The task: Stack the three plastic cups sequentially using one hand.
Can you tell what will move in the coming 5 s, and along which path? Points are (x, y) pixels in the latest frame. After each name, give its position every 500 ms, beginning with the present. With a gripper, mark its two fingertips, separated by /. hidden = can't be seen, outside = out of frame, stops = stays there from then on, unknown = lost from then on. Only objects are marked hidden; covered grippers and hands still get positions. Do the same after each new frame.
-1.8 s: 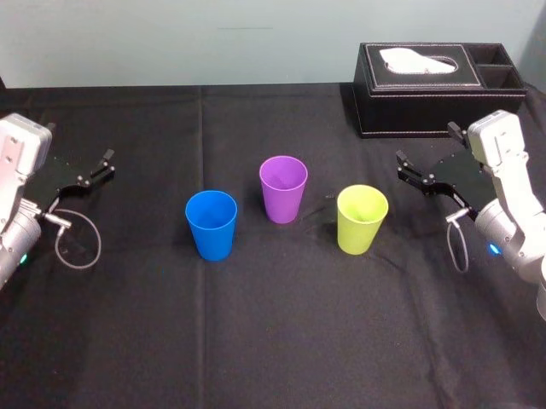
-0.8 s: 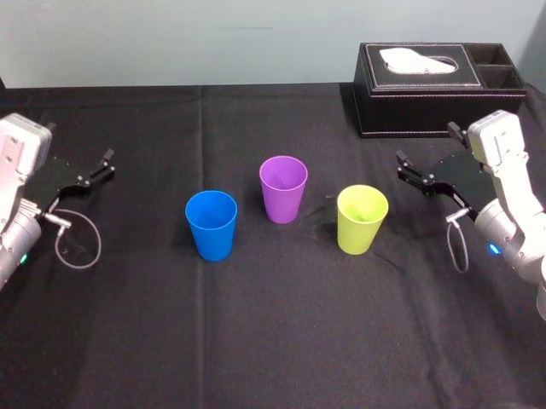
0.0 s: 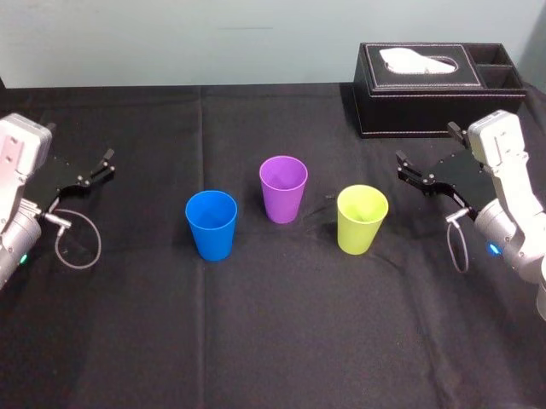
right gripper: (399, 154)/(450, 125) (404, 150)/(456, 122) (427, 210)/(476, 182) (404, 225)/(450, 196) (381, 239)/(423, 209) (360, 250)/(399, 218) (351, 242)/(390, 213) (342, 235)/(382, 208) (339, 232)/(379, 207) (336, 229)/(375, 205) (334, 226)/(372, 203)

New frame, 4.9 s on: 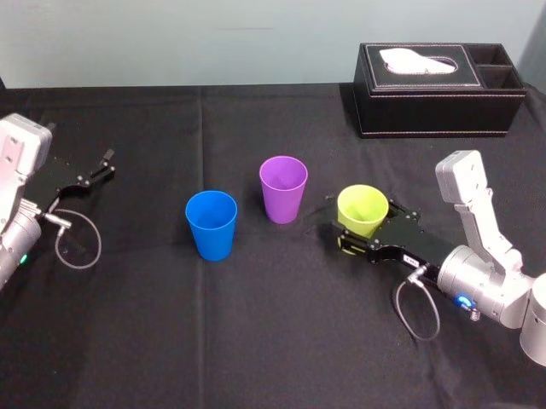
lime green plastic cup: (361, 219) (363, 213) (347, 189) (327, 161) (307, 133) (295, 134) (288, 143) (286, 152) (284, 168) (283, 182) (283, 182)
right gripper: (334, 227)/(372, 204) (336, 221)/(373, 199) (320, 197)/(357, 175) (301, 169)/(337, 145) (281, 141)/(317, 115) (269, 142)/(304, 116) (263, 151)/(298, 124) (262, 161)/(296, 133) (260, 168)/(295, 140) (258, 170)/(296, 139) (264, 164)/(302, 132)

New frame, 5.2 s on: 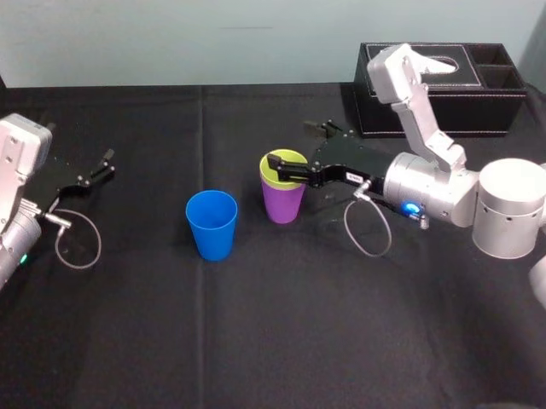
right gripper: (269, 159)/(306, 126) (258, 216)/(293, 176) (232, 283)/(262, 233) (208, 273)/(239, 228) (200, 266)/(230, 222) (202, 262)/(233, 219) (203, 257)/(235, 213) (200, 251)/(232, 209) (197, 245)/(229, 205) (193, 241)/(226, 203) (195, 238)/(223, 206)

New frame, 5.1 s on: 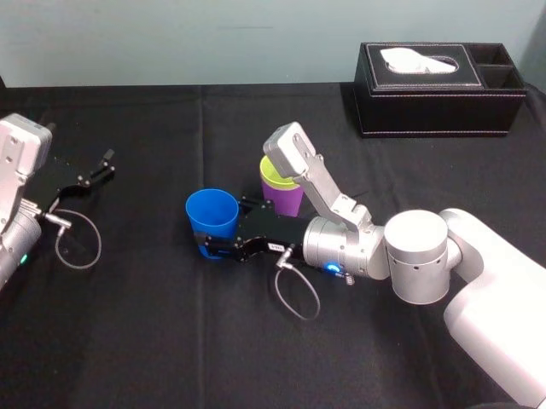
blue plastic cup: (212, 223) (212, 196) (212, 168) (251, 141) (272, 136) (281, 146) (285, 156) (284, 166) (283, 175) stops
right gripper: (195, 237)/(223, 207) (195, 210)/(225, 179) (195, 184)/(228, 150) (231, 155)/(265, 125) (252, 149)/(285, 121) (261, 158)/(295, 130) (265, 164)/(299, 136) (263, 170)/(300, 140) (262, 175)/(301, 143) (276, 157)/(319, 125) (312, 142)/(362, 116)

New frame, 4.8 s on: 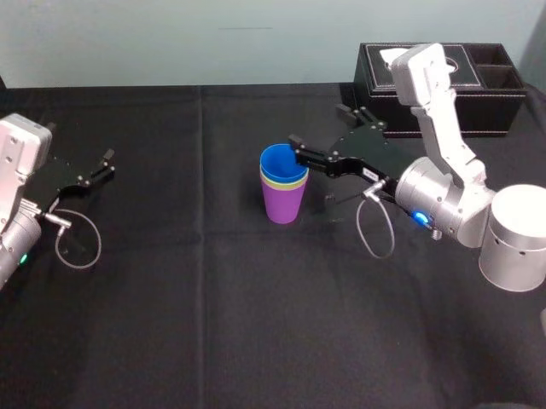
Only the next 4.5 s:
right gripper: (291, 139)/(339, 108) (343, 146)/(398, 129) (353, 186)/(407, 174) stops

